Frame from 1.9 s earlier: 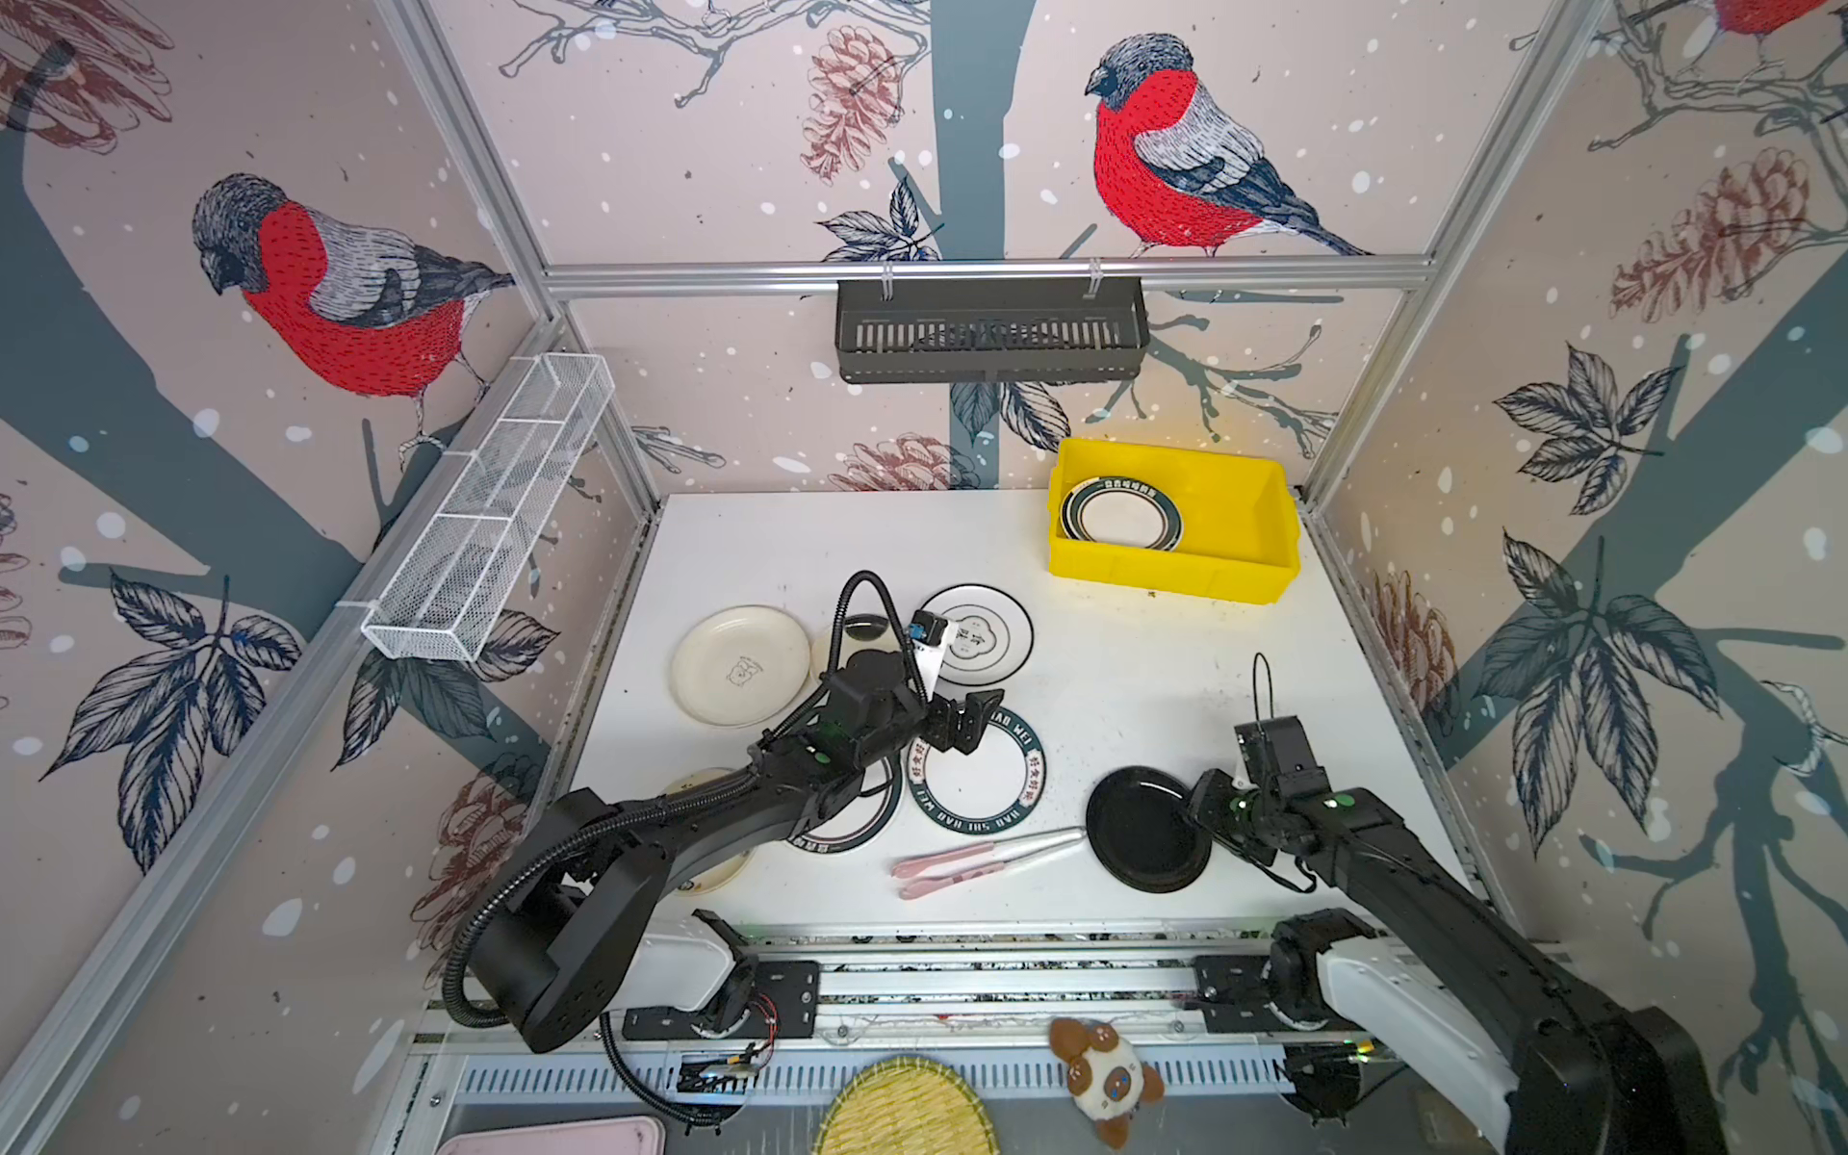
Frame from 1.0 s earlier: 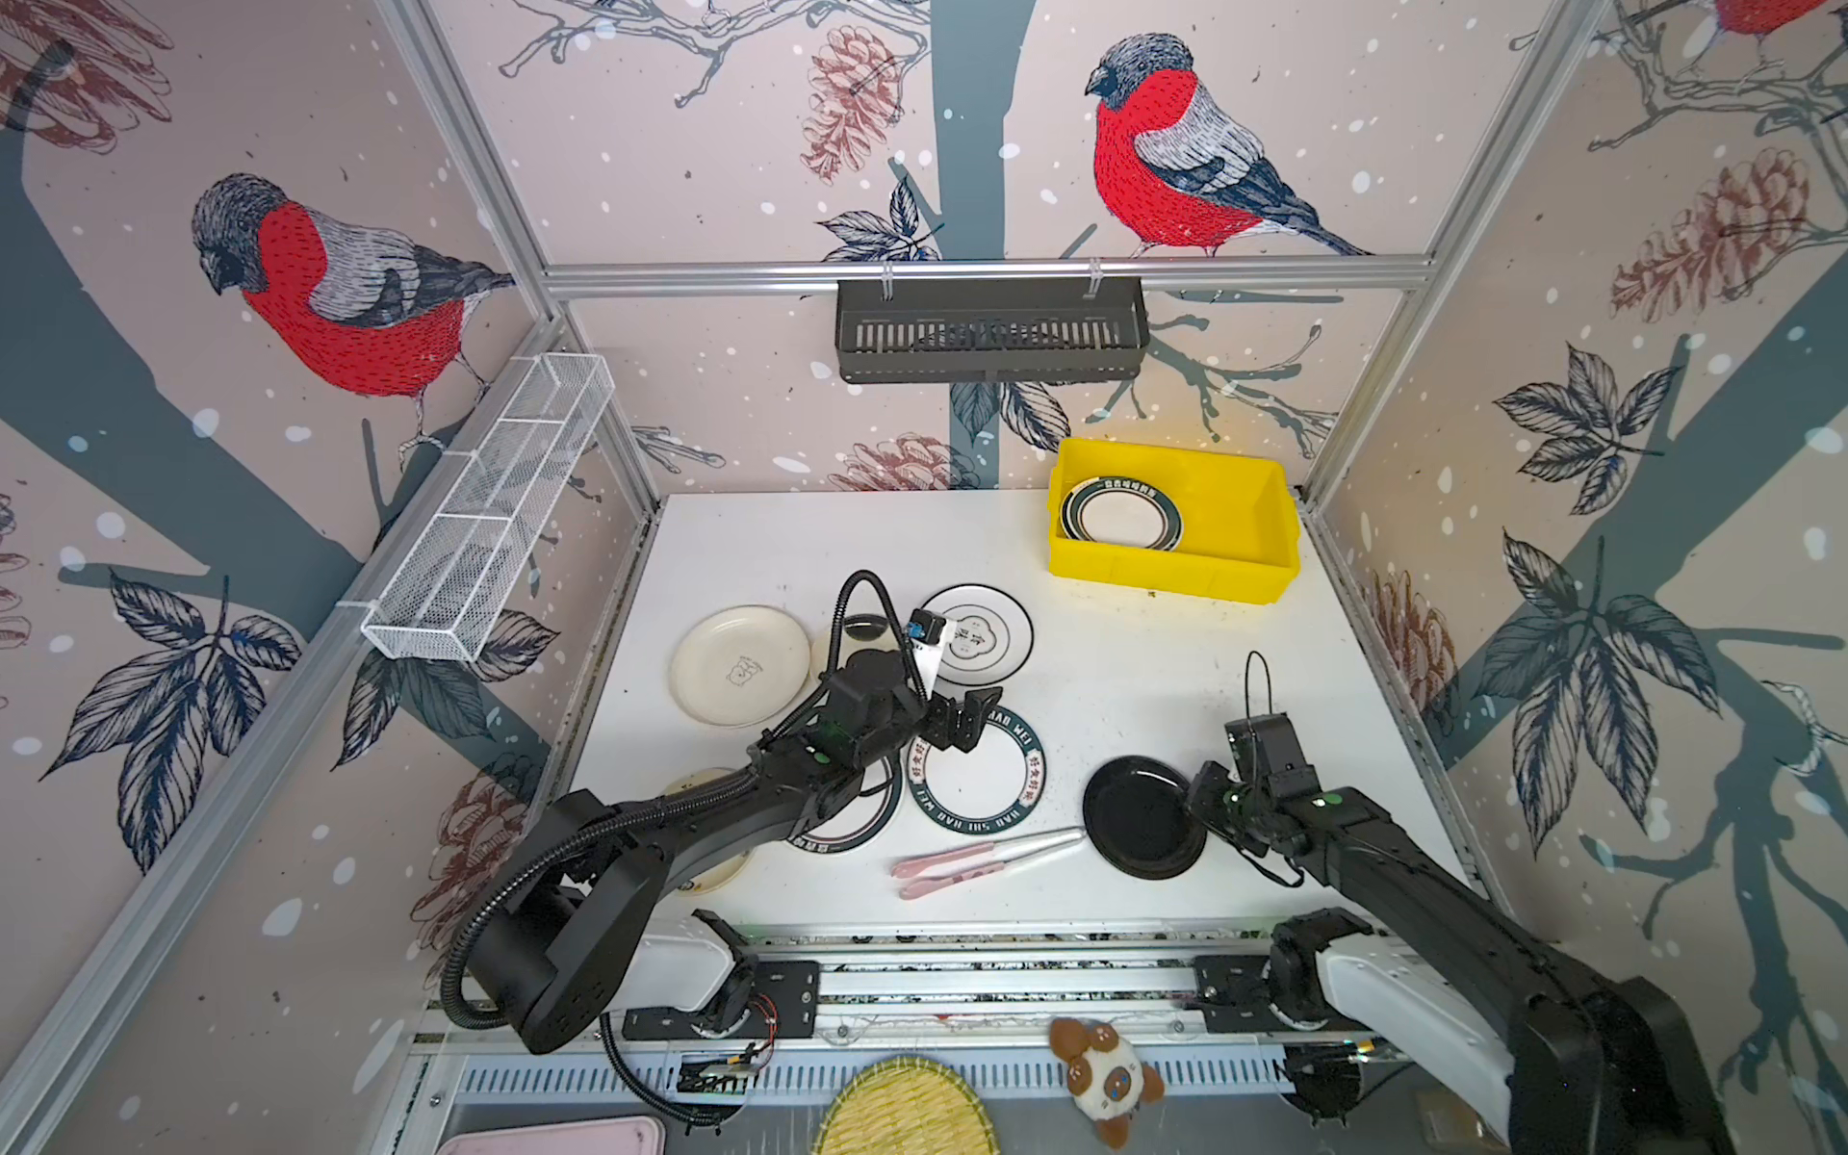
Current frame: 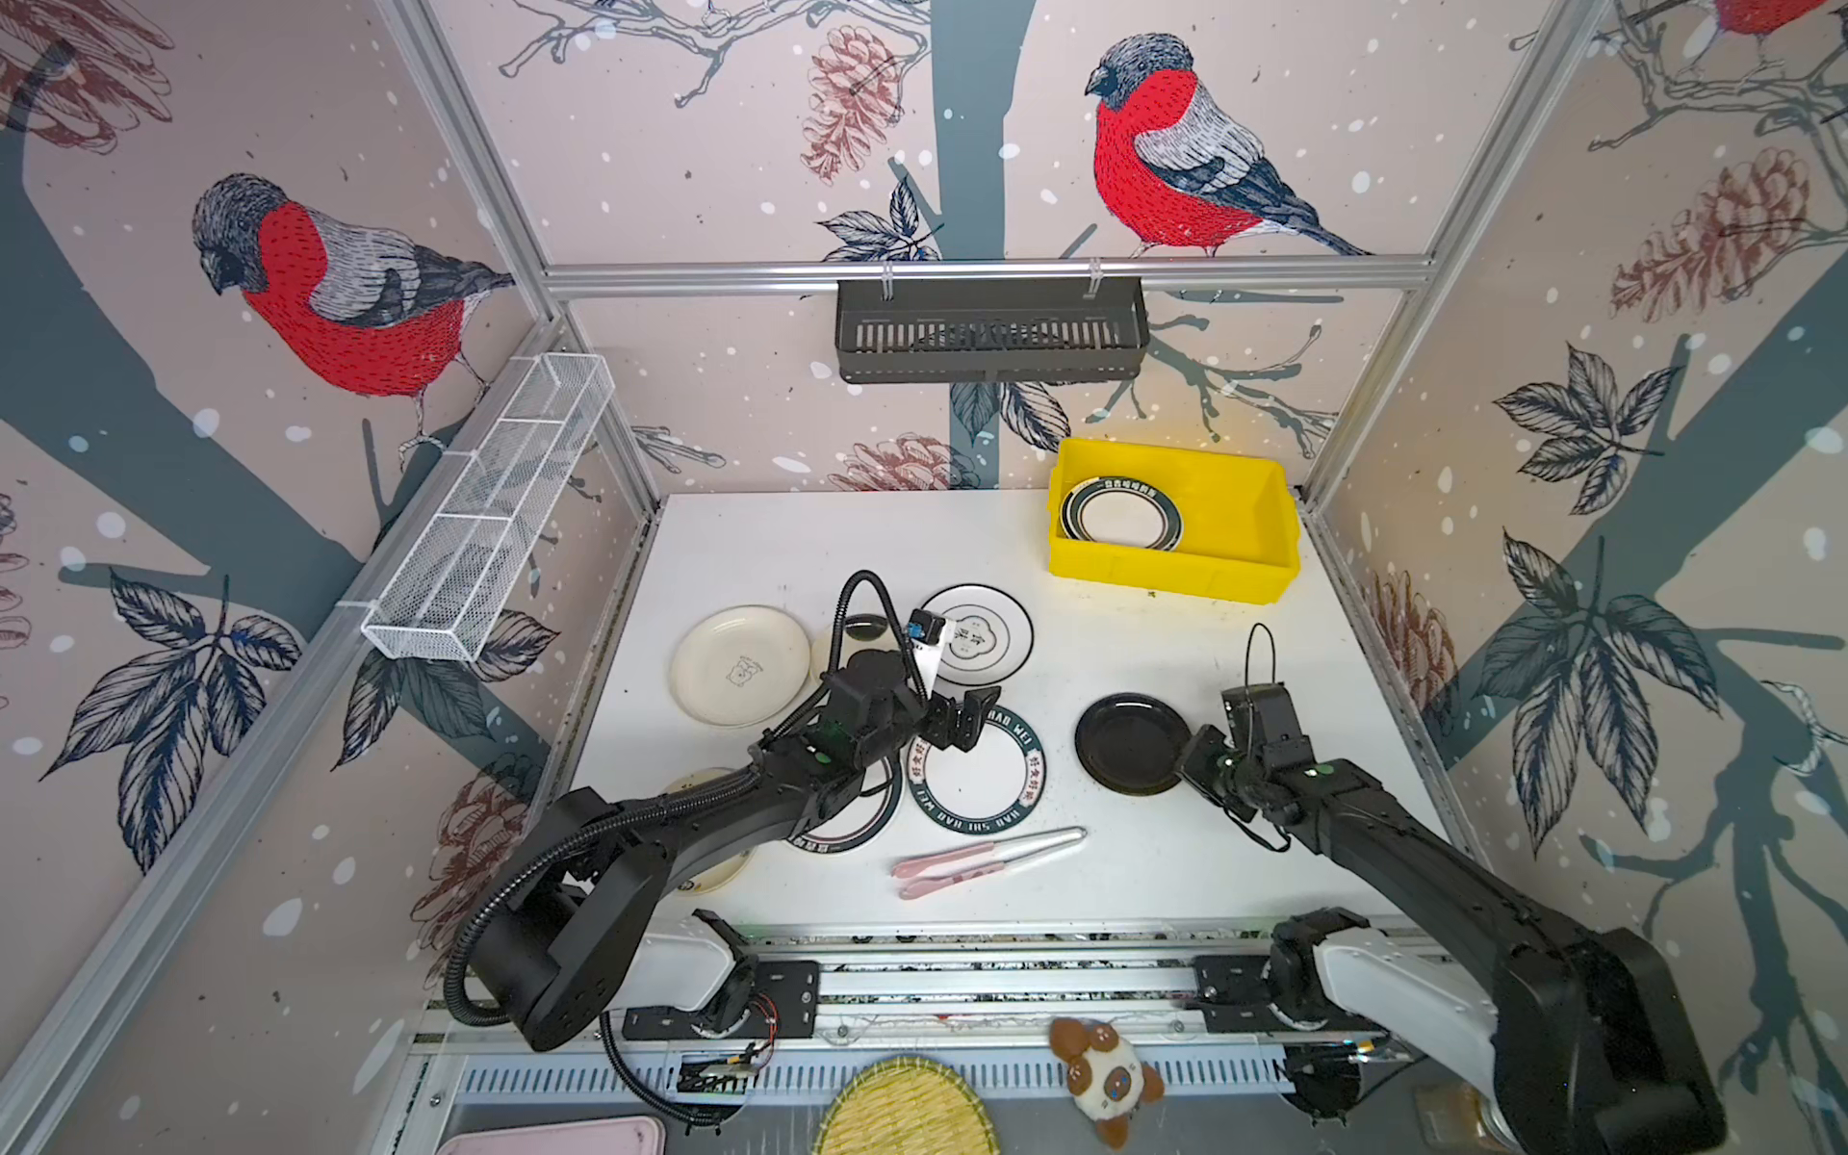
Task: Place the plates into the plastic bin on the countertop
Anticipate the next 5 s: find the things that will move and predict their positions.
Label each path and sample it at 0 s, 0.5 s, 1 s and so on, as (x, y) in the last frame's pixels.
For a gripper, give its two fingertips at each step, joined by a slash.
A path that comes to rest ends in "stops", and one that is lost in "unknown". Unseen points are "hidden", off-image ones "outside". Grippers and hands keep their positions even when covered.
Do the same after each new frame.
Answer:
black plate: (1135, 745) (1145, 649) (1156, 553) (1151, 492) (1134, 484) (1119, 504) stops
robot's left gripper: (940, 661)/(998, 691) (940, 660)/(998, 691) (936, 656)/(995, 686) (935, 658)/(995, 689) (935, 660)/(994, 690) (935, 660)/(994, 691) (935, 661)/(994, 691) (932, 654)/(993, 683) (910, 663)/(973, 681) (896, 710)/(957, 717) (902, 726)/(961, 729)
robot's right gripper: (1180, 756)/(1182, 758) (1206, 703)/(1207, 704) (1219, 578)/(1221, 579) (1193, 495)/(1195, 497) (1164, 501)/(1166, 502) (1152, 510)/(1154, 511) (1137, 496)/(1174, 516) (1147, 511)/(1191, 534) (1109, 630)/(1145, 650) (1042, 696)/(1065, 705) (1025, 726)/(1039, 730)

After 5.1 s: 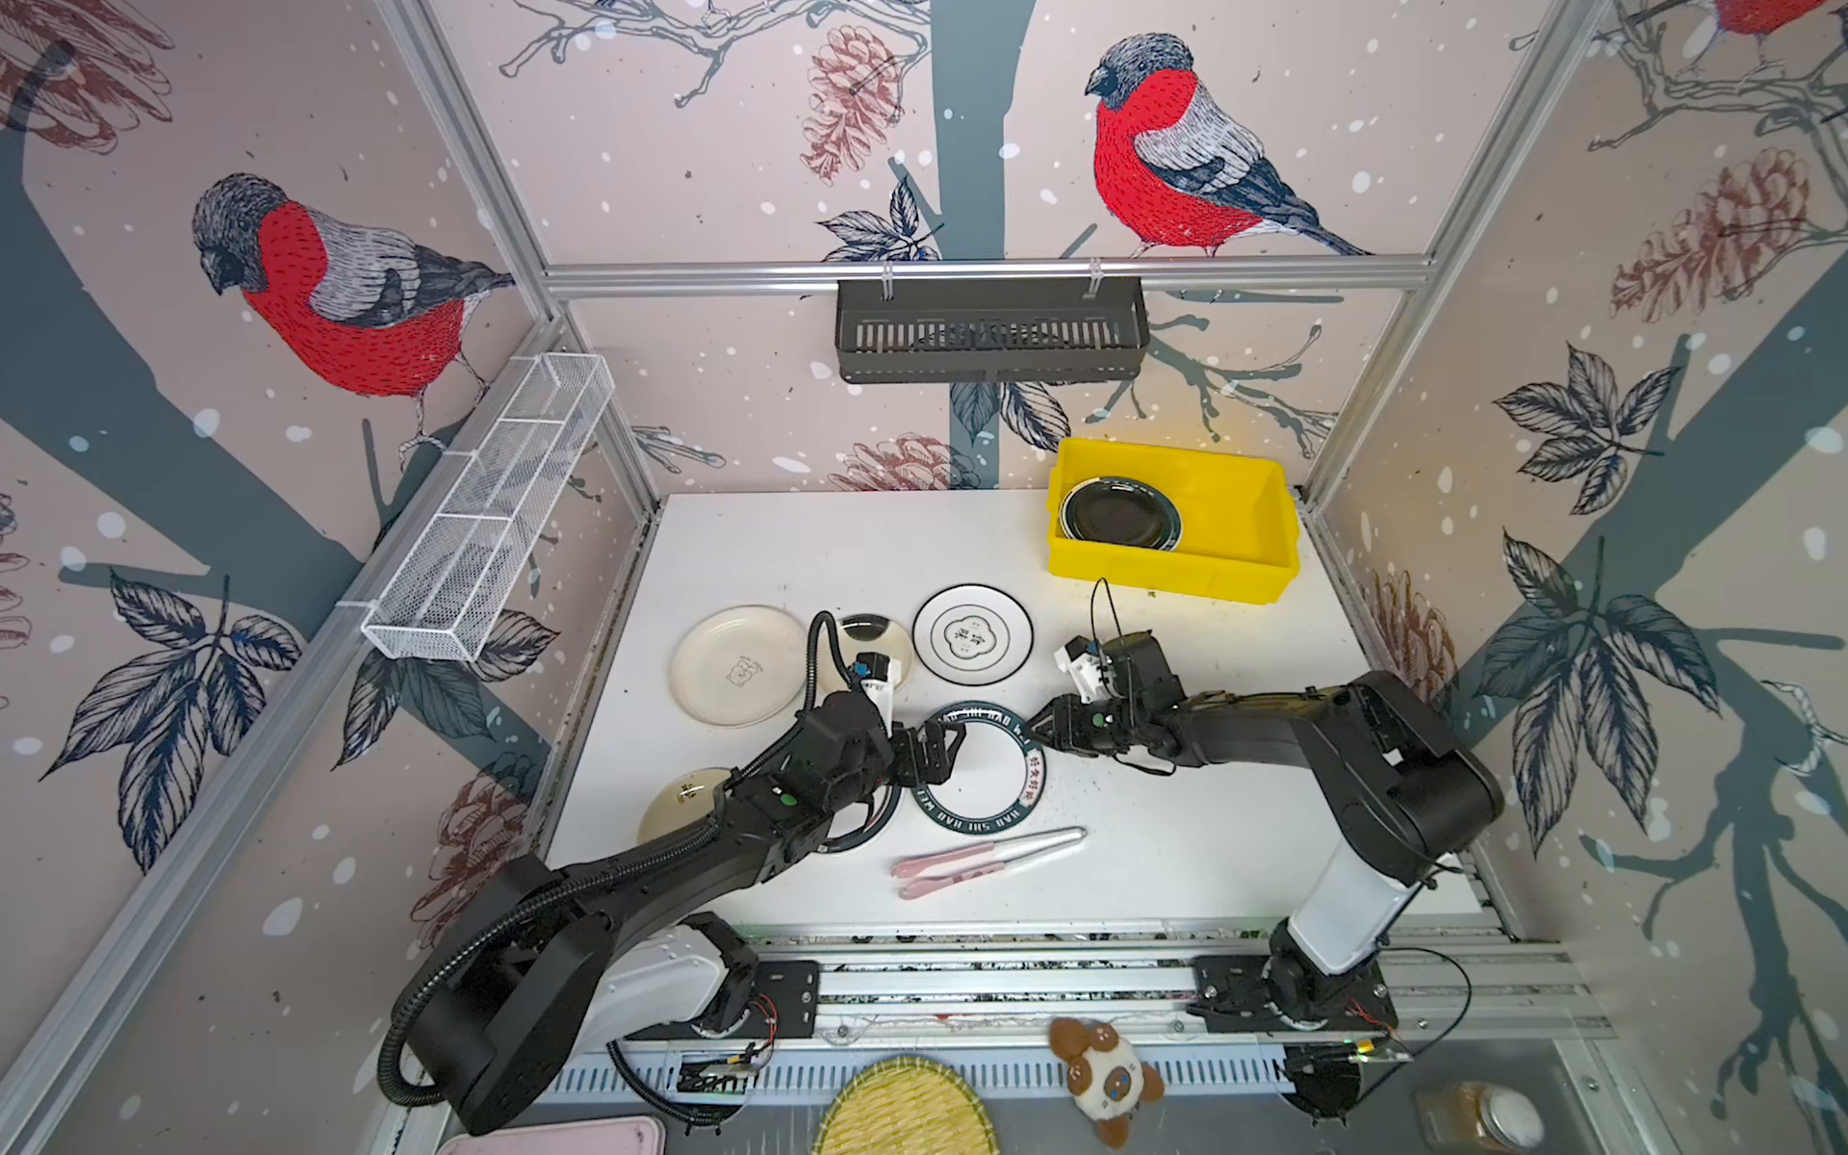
white plate with lettered green rim: (976, 768) (975, 766) (976, 756) (1011, 728) (1065, 652) (1102, 552) (1136, 510) (1144, 503) (1125, 506) stops
robot's left gripper: (904, 727)/(962, 729) (916, 724)/(974, 727) (920, 714)/(978, 718) (925, 703)/(982, 707) (929, 687)/(987, 694) (928, 678)/(986, 689) (923, 678)/(982, 689) (923, 666)/(983, 677) (919, 660)/(980, 671) stops
robot's right gripper: (1022, 728)/(1035, 731) (1023, 732)/(1027, 732) (1026, 730)/(1028, 730) (1062, 707)/(1064, 708) (1123, 634)/(1125, 634) (1165, 551)/(1166, 551) (1198, 517)/(1199, 518) (1198, 506)/(1199, 507) (1180, 501)/(1181, 502) (1171, 503)/(1172, 504) (1158, 467)/(1194, 493)

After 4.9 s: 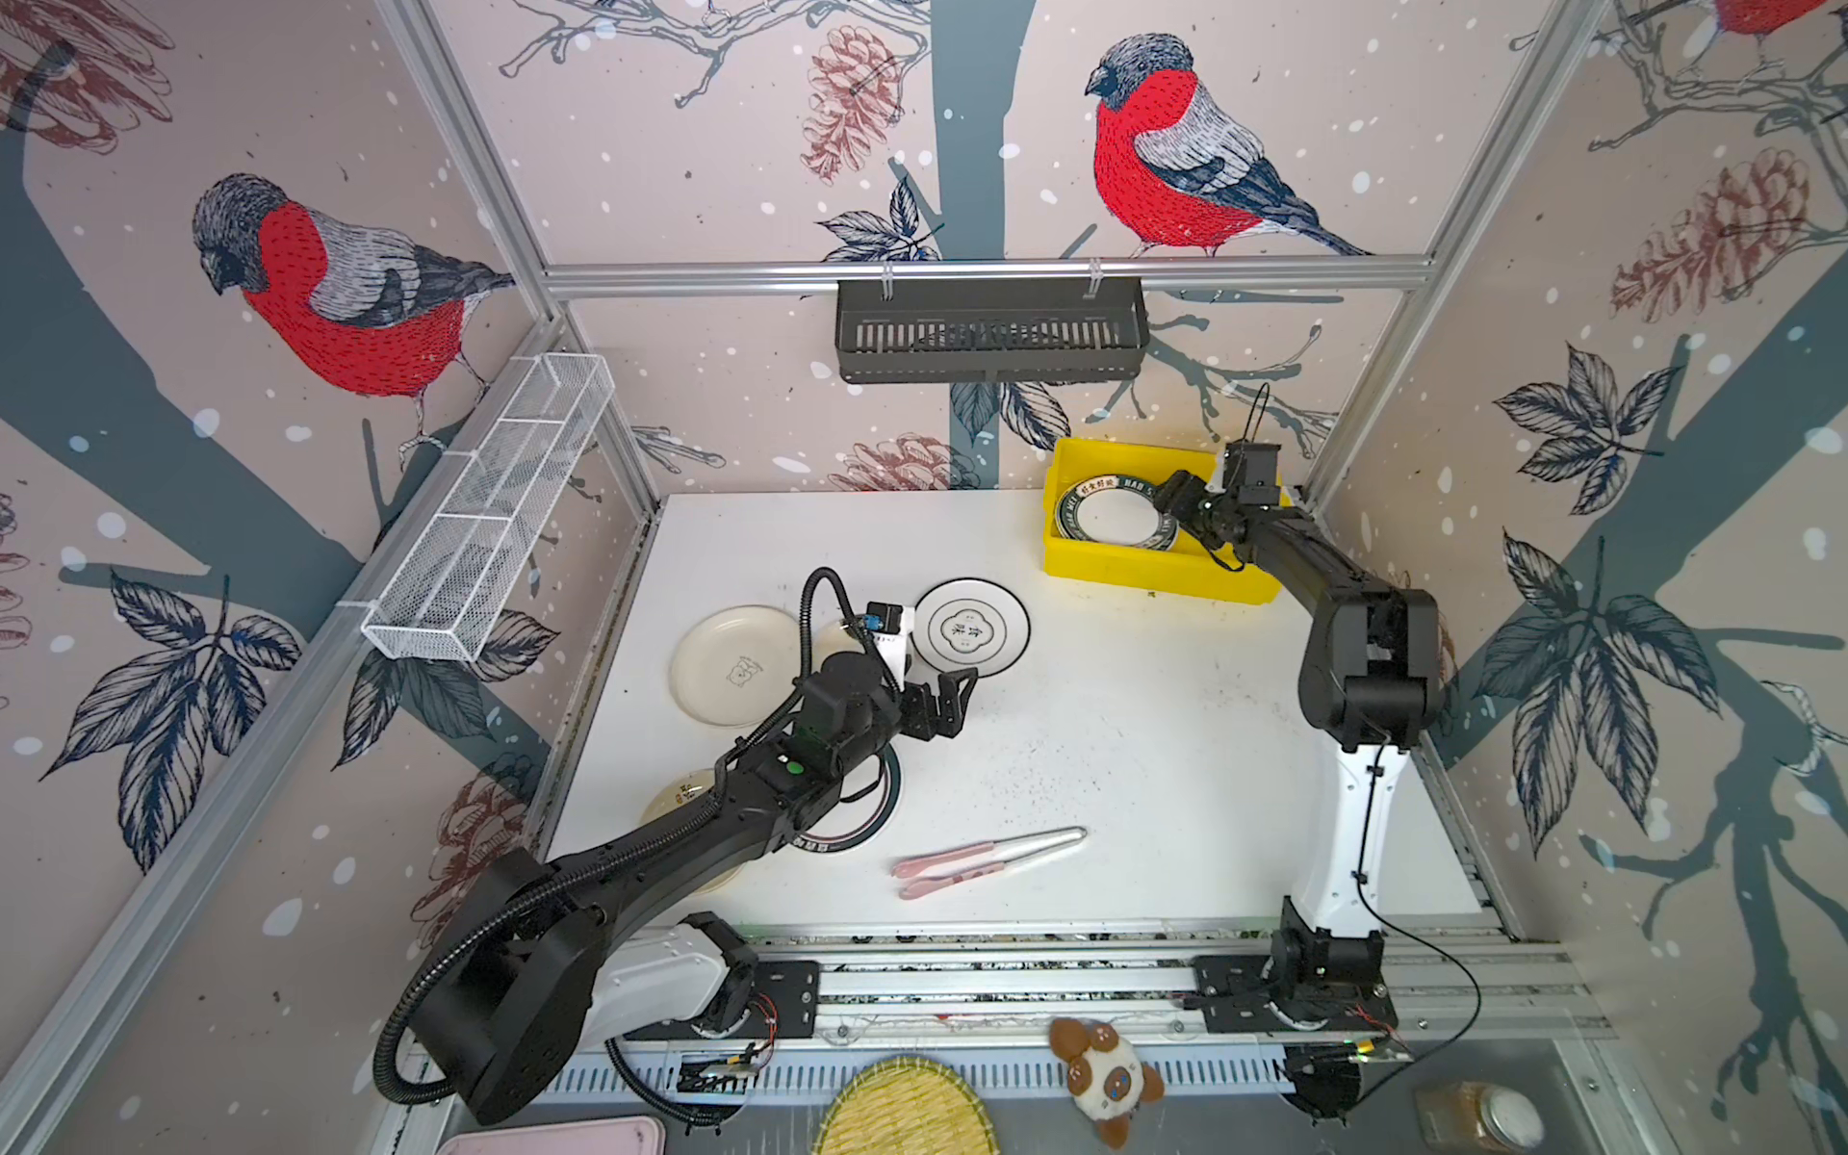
white plate with thin dark rim: (970, 627) (970, 627) (970, 627) (970, 627) (970, 627) (970, 627) (970, 627) (970, 627) (1004, 620) (1055, 582) (1119, 524)
robot's left gripper: (912, 659)/(975, 672) (897, 673)/(960, 691) (895, 690)/(956, 708) (881, 692)/(943, 706) (874, 695)/(934, 706) (863, 690)/(925, 701) (862, 690)/(924, 701) (861, 690)/(924, 701) (864, 691)/(927, 701) (907, 695)/(961, 710) (946, 683)/(990, 699)
robot's right gripper: (1156, 486)/(1187, 509) (1165, 457)/(1210, 481) (1130, 565)/(1169, 587) (1077, 634)/(1105, 650) (1035, 631)/(1047, 641) (1022, 627)/(1032, 635) (1018, 625)/(1026, 631) (1021, 624)/(1022, 625) (1051, 627)/(1052, 628) (1107, 589)/(1108, 590) (1184, 533)/(1185, 534)

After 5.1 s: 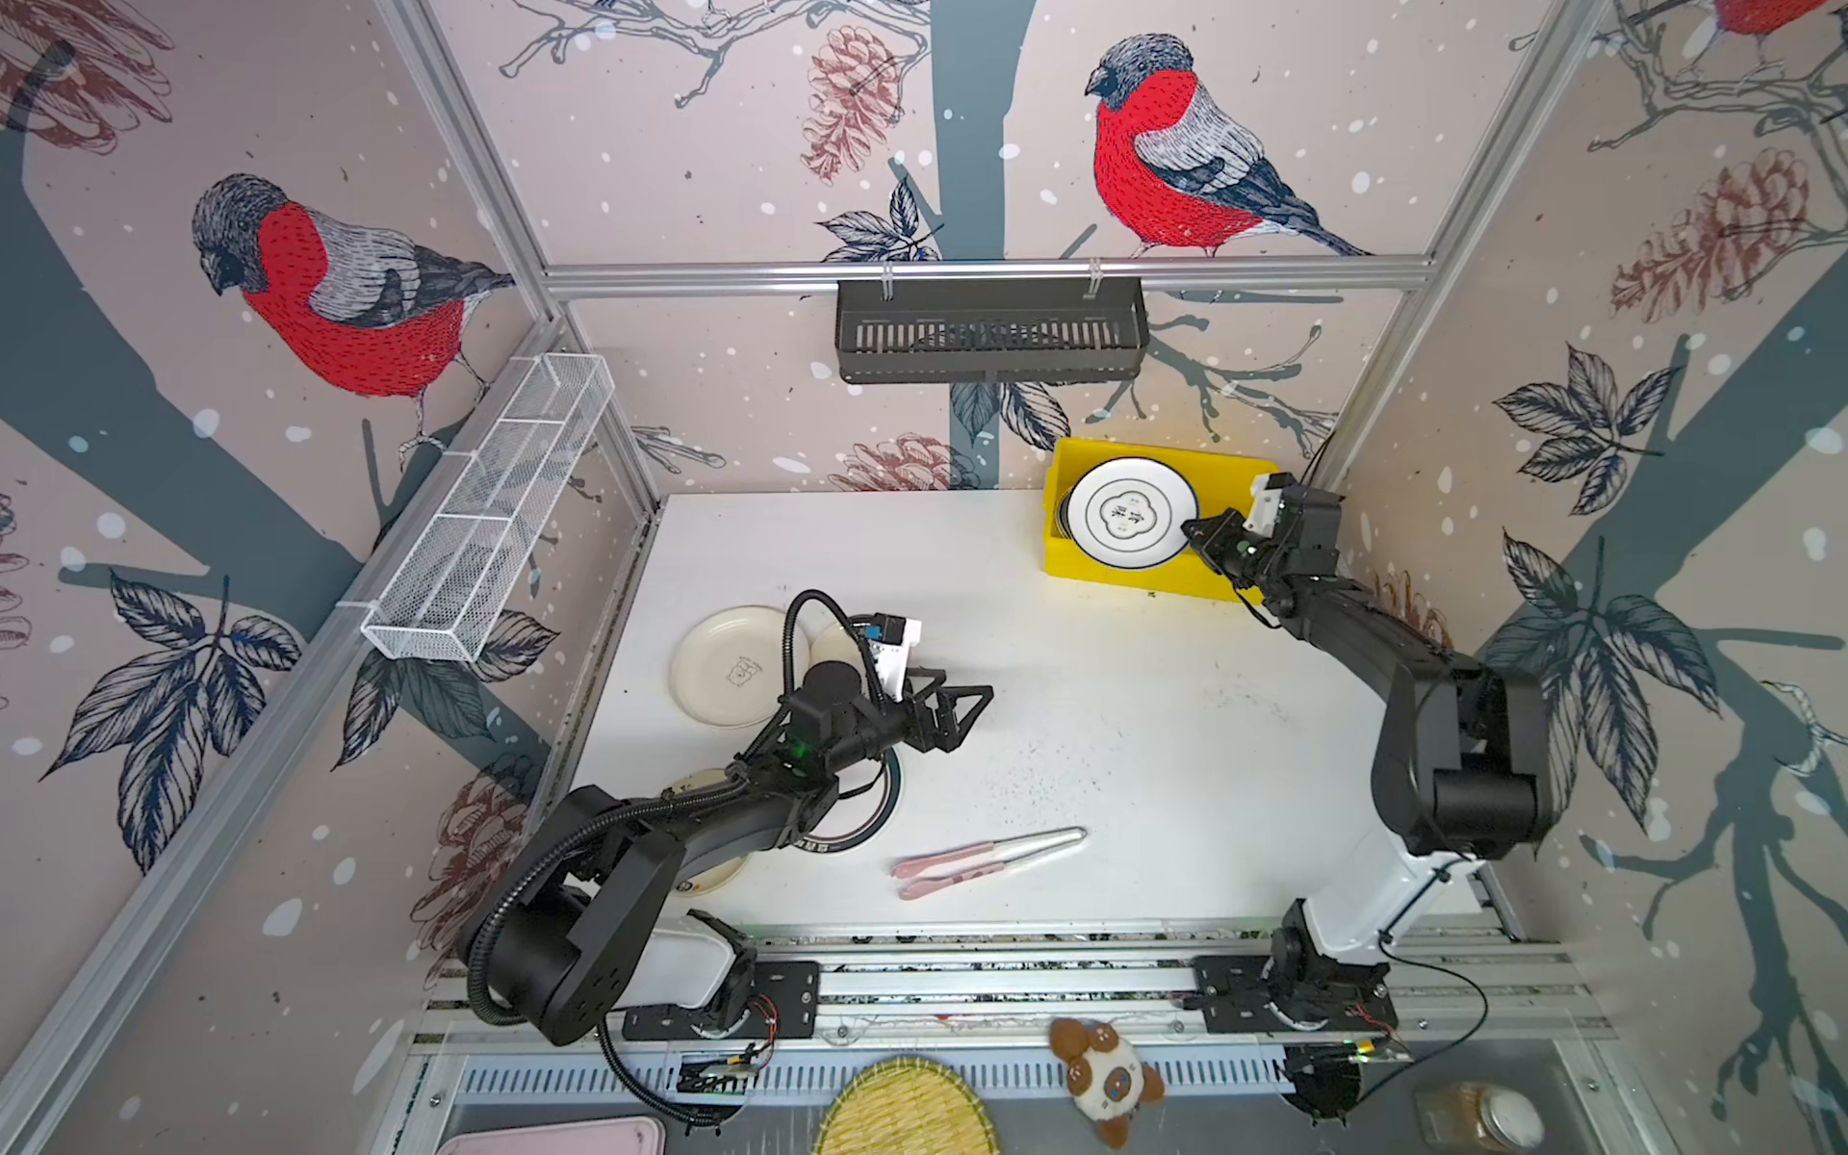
robot's left gripper: (946, 675)/(991, 692) (925, 661)/(976, 677) (919, 655)/(973, 670) (909, 651)/(966, 663) (875, 639)/(938, 641) (839, 666)/(899, 652) stops
robot's right gripper: (1187, 523)/(1188, 524) (1186, 497)/(1187, 498) (1169, 500)/(1172, 502) (1161, 475)/(1198, 499) (1121, 507)/(1162, 528) (996, 576)/(1033, 584) (924, 612)/(948, 618) (902, 637)/(920, 641) (898, 644)/(908, 646) (908, 643)/(912, 644) (941, 635)/(943, 636)

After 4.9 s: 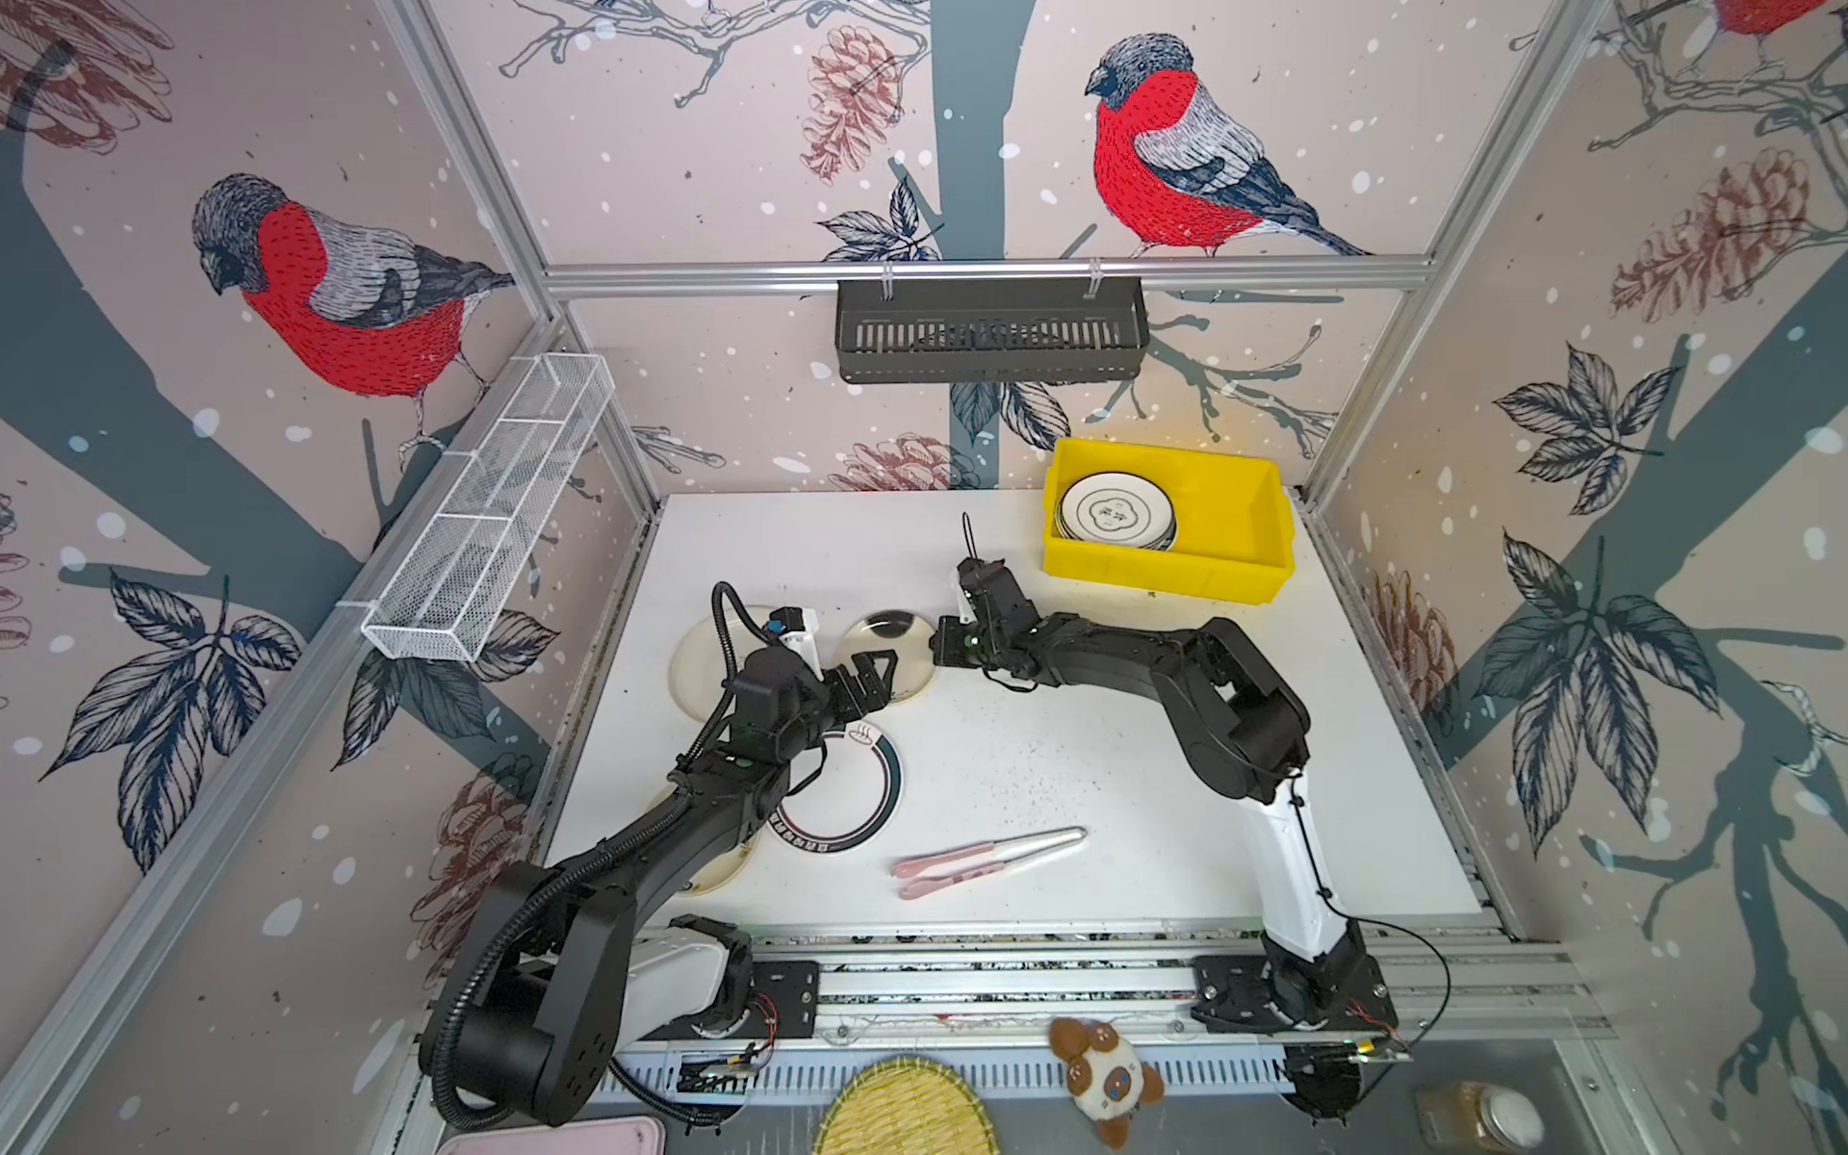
cream plate with dark patch: (886, 655) (935, 615) (1055, 522) (1115, 491) (1117, 499) stops
robot's left gripper: (842, 672)/(894, 655) (847, 669)/(898, 652) (851, 659)/(902, 644) (855, 653)/(905, 639) (859, 643)/(909, 629) (857, 636)/(908, 623) (840, 641)/(895, 627) (809, 712)/(867, 692) (796, 722)/(854, 699) stops
robot's right gripper: (931, 639)/(932, 639) (982, 603)/(983, 603) (1101, 519)/(1103, 520) (1167, 492)/(1168, 493) (1161, 496)/(1163, 497) (1151, 477)/(1179, 494) (1120, 509)/(1154, 526) (981, 639)/(1004, 643) (906, 708)/(924, 709) (881, 729)/(894, 729) (874, 740)/(881, 741)

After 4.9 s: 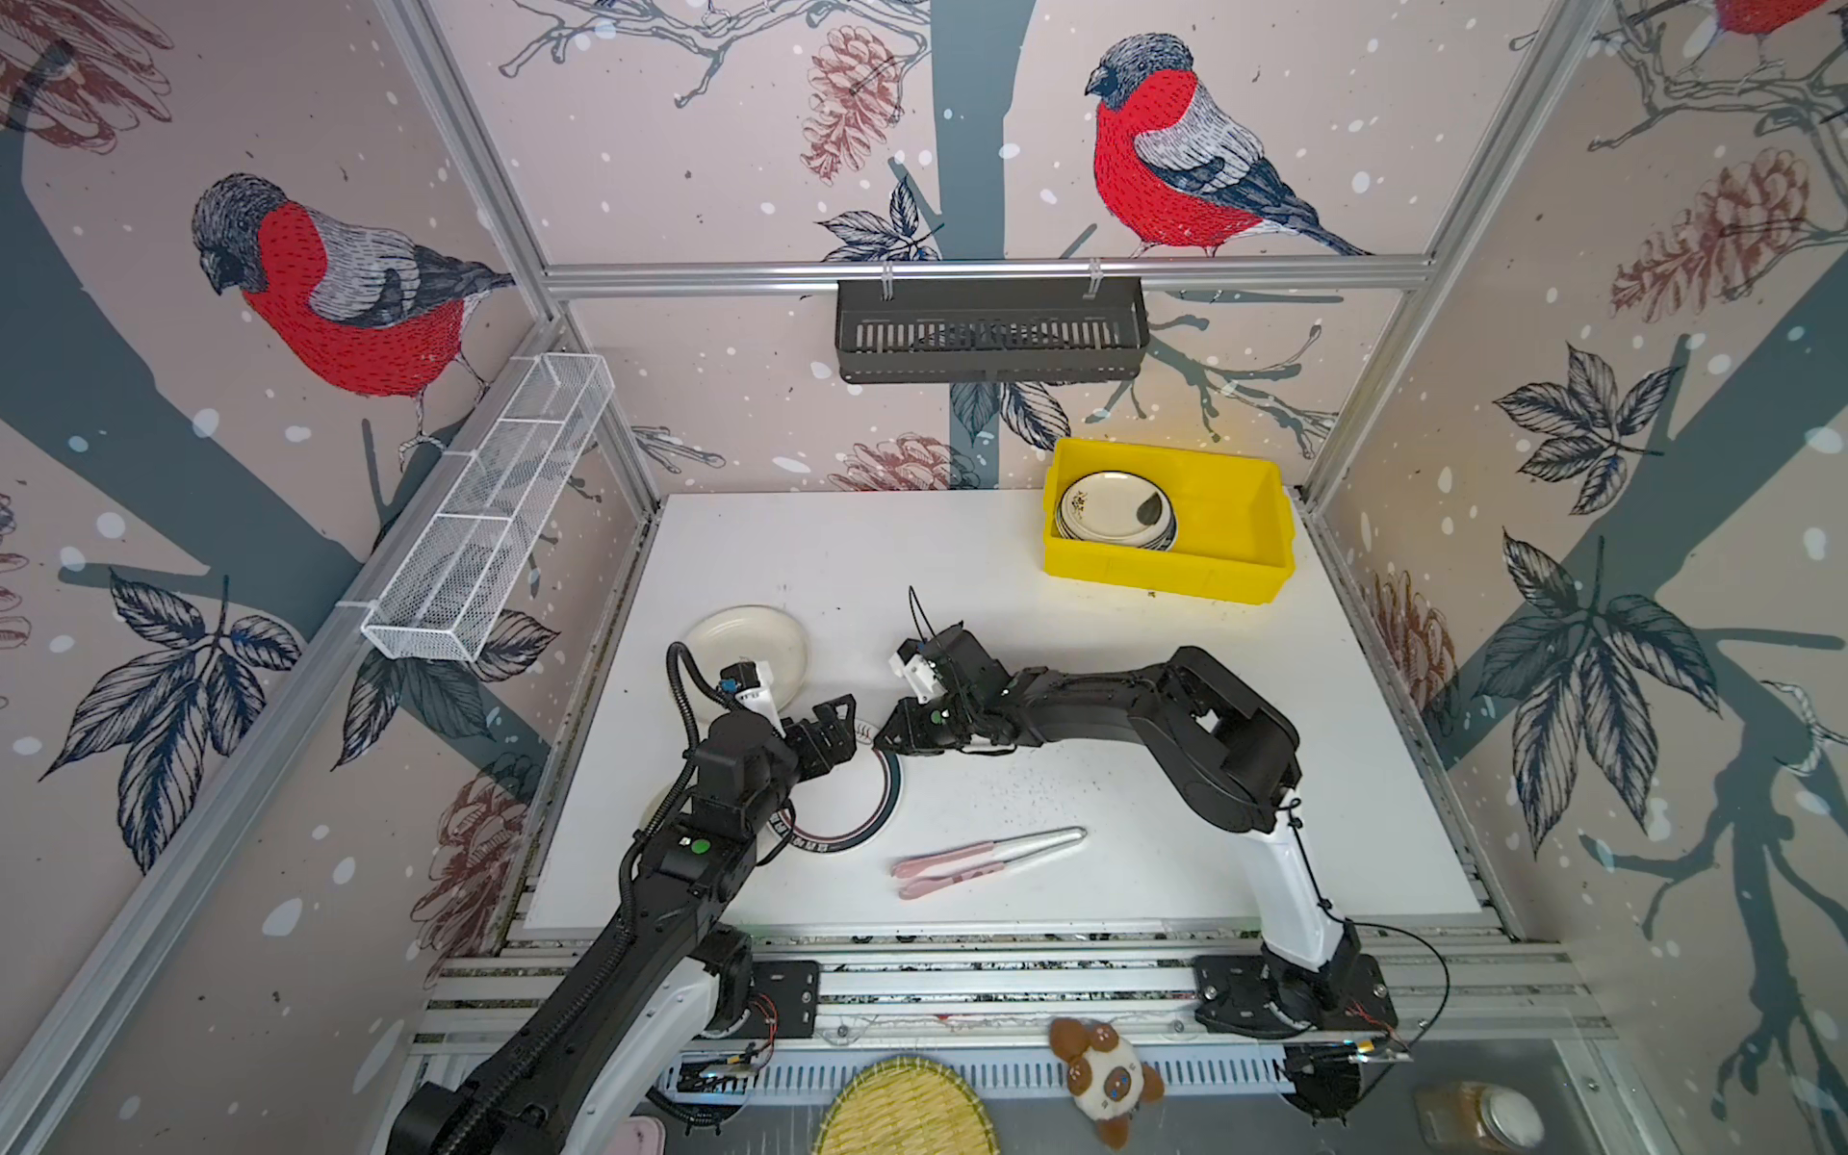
white plate with green and red rings: (832, 785) (842, 762) (910, 702) (988, 627) (1077, 545) (1122, 501) (1128, 495) (1128, 495) (1120, 501) stops
robot's left gripper: (793, 721)/(851, 700) (793, 721)/(852, 703) (810, 721)/(867, 706) (864, 691)/(916, 685) (916, 670)/(963, 669) (914, 661)/(961, 662) (895, 653)/(948, 655) (880, 656)/(936, 655) (864, 652)/(925, 648) (849, 659)/(912, 653) (815, 664)/(880, 650)
robot's right gripper: (874, 740)/(882, 740) (890, 725)/(892, 725) (962, 674)/(964, 675) (1034, 613)/(1036, 614) (1133, 547)/(1134, 548) (1176, 504)/(1177, 505) (1184, 479)/(1185, 481) (1173, 491)/(1175, 492) (1150, 483)/(1183, 503) (1143, 472)/(1183, 491) (1116, 555)/(1158, 572)

